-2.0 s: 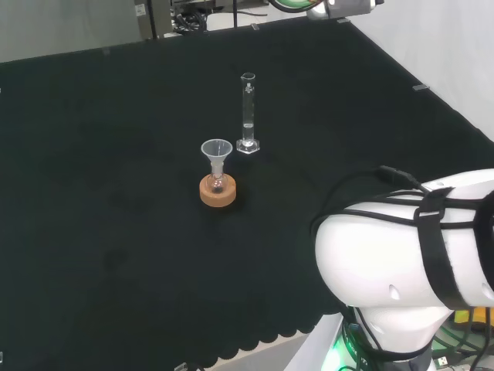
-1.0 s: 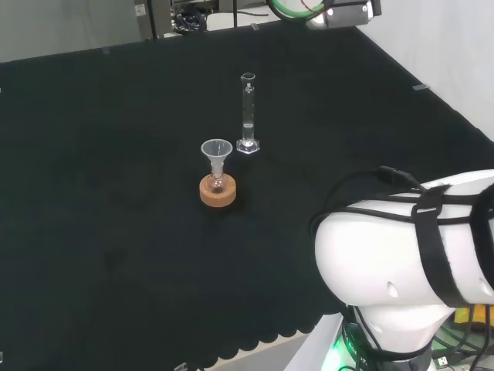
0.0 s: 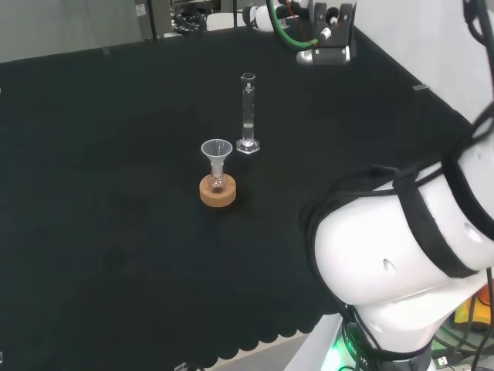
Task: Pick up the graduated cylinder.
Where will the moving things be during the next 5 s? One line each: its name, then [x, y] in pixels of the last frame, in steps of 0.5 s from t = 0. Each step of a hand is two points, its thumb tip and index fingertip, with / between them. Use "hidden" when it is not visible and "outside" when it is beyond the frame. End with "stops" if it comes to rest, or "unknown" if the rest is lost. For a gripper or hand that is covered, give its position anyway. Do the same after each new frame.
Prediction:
black and white robot hand: [245, 14]/[255, 0] [256, 27]/[263, 3] [262, 37]/[269, 10] [264, 50]/[271, 21] [263, 68]/[268, 38] [261, 87]/[265, 55] [258, 101]/[261, 68] [252, 108]/[255, 75] [247, 115]/[250, 83] [244, 119]/[245, 87] [242, 121]/[242, 89]

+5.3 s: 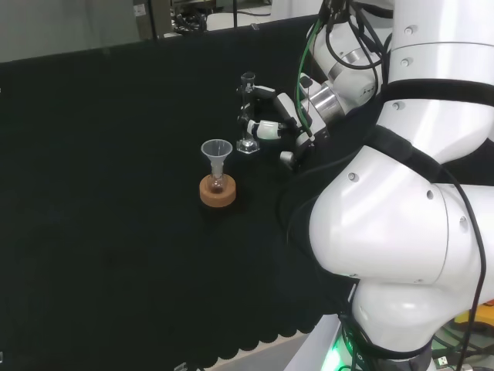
clear glass graduated cylinder: [248, 114] [248, 114] [248, 115] [248, 116] [247, 117] [248, 112] [250, 106] [256, 99] [265, 104] [272, 122] [278, 136]
black and white robot hand: [241, 121]/[239, 90] [242, 121]/[240, 91] [244, 120]/[241, 92] [244, 119]/[242, 92] [240, 119]/[242, 94] [241, 115]/[244, 89] [243, 109]/[246, 82] [249, 103]/[250, 75] [258, 108]/[255, 79] [265, 126]/[257, 98] [271, 140]/[259, 113]

